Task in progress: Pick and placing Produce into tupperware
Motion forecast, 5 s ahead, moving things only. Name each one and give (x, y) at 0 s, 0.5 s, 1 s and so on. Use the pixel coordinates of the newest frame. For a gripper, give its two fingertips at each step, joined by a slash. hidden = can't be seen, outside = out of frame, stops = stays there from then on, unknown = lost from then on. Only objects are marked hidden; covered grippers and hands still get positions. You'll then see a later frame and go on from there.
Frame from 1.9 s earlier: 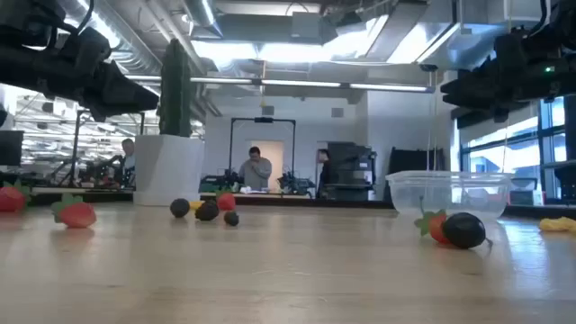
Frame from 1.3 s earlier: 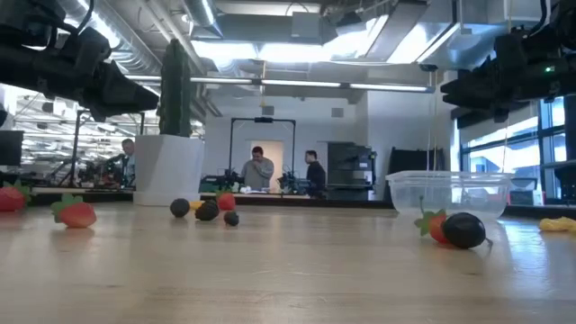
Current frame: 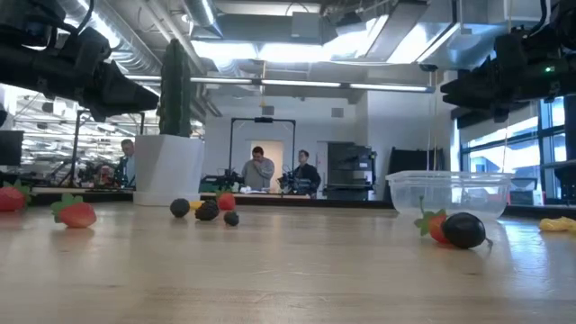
yellow baby corn: (560, 224) (560, 224) (560, 224) (560, 224) (560, 224) (560, 224) (560, 224) (560, 224) (559, 224) (559, 225) (551, 216)
robot's right gripper: (438, 90)/(440, 98) (438, 90)/(440, 96) (438, 88)/(440, 96) (439, 78)/(439, 88) (421, 35)/(421, 43) (437, 81)/(433, 91) (501, 133)/(485, 143) (527, 178)/(506, 180) (552, 210)/(527, 209) (563, 225)/(535, 223) (554, 227)/(550, 226)

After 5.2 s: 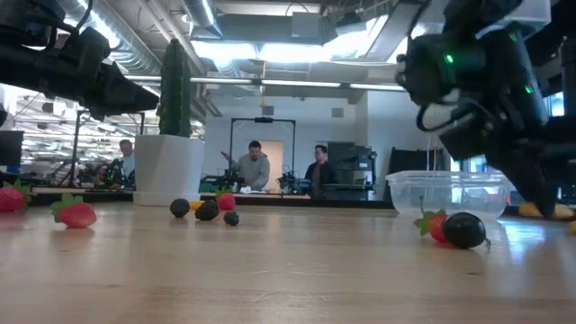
yellow baby corn: (545, 211) (426, 109) (433, 153) (446, 183) (446, 203) (442, 212) stops
robot's right gripper: (538, 209)/(536, 209) (417, 110)/(417, 110) (423, 153)/(423, 153) (438, 189)/(438, 189) (433, 188)/(437, 188) (414, 131)/(422, 139) (497, 73)/(487, 92) outside/(554, 154) outside outside/(574, 235) outside

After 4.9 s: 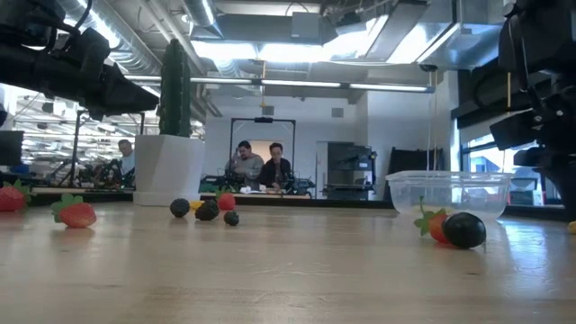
yellow baby corn: (573, 228) (548, 196) (441, 98) (419, 100) (427, 144) (445, 187) (455, 207) (452, 211) stops
robot's right gripper: outside (558, 206)/(557, 206) (414, 72)/(414, 72) (401, 75)/(401, 75) (413, 148)/(413, 148) (436, 197)/(437, 197) (439, 205)/(442, 205) (409, 171)/(420, 174) (371, 73)/(368, 89) (361, 18)/(350, 46) (417, 96)/(397, 116)

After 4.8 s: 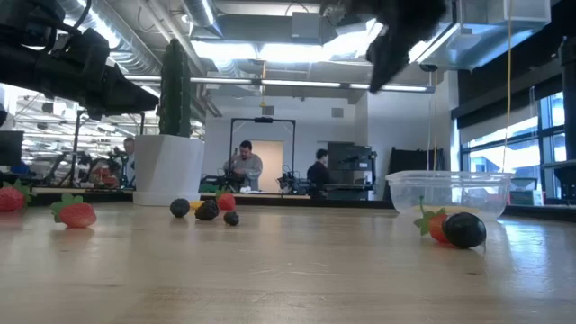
robot's right gripper: (385, 67)/(372, 90) (503, 98)/(462, 126) outside/(540, 122) outside/(573, 115) outside outside outside outside outside outside (503, 42)/(506, 44)

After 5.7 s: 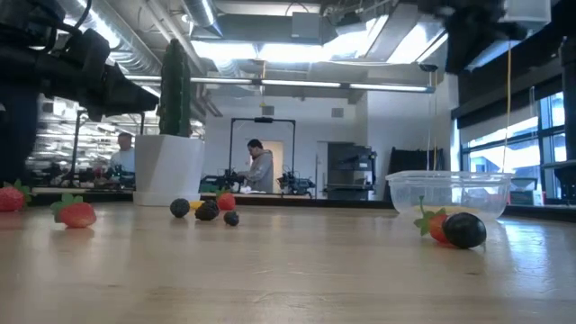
robot's right gripper: (447, 74)/(451, 75) (429, 134)/(432, 134) (416, 173)/(419, 173) (412, 174)/(417, 173) (421, 160)/(426, 158) (471, 73)/(481, 78) (526, 28)/(536, 51) outside outside outside outside

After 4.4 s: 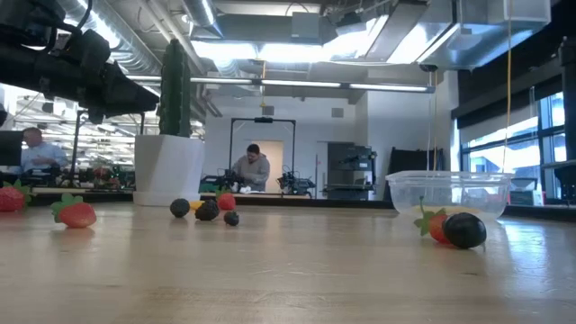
robot's right gripper: outside outside outside outside outside outside outside (524, 42)/(536, 49) (453, 72)/(463, 75) (426, 121)/(434, 122) (412, 175)/(420, 177)

